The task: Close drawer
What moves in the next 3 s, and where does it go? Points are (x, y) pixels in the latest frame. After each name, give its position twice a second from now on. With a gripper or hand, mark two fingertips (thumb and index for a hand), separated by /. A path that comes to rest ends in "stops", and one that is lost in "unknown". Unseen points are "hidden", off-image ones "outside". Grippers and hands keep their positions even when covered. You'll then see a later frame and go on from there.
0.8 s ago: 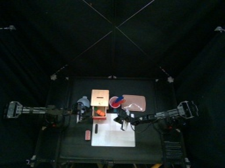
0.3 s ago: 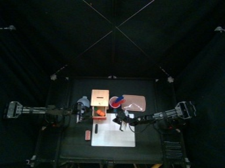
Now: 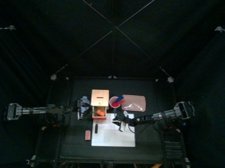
red-fronted wooden drawer: (99, 113) (99, 113) (99, 113) (99, 113) (100, 109) (100, 105) (100, 104)
left gripper: (92, 110)/(91, 107) (94, 86)/(93, 84) (107, 83)/(106, 81) (107, 87)/(106, 85) stops
right gripper: (112, 122)/(113, 120) (106, 128)/(107, 127) (104, 132)/(104, 130) (99, 127)/(99, 126) (97, 120)/(97, 119) (96, 115)/(97, 114) (96, 113)/(97, 111)
hand on the left: outside outside (81, 158)/(78, 152) (81, 162)/(80, 155) (82, 163)/(80, 156) stops

